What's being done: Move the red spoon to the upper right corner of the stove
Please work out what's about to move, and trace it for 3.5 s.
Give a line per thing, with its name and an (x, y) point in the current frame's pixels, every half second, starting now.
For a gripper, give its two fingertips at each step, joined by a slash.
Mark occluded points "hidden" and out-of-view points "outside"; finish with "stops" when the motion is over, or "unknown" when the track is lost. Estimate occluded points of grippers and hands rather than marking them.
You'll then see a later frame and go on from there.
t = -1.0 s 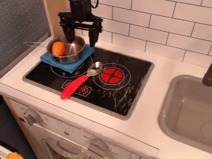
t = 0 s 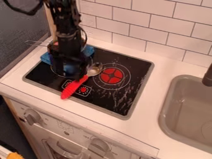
red-handled spoon: (81, 81) (81, 80) (80, 81) (81, 81) (83, 82) (100, 77) (116, 72) (129, 67)
black robot gripper: (59, 75)/(79, 80) (62, 84)/(81, 90) (63, 84)/(82, 93) (63, 86)/(84, 94) (74, 86)/(85, 93) (91, 80)/(102, 86) (108, 75)/(120, 78) (122, 70)/(133, 73)

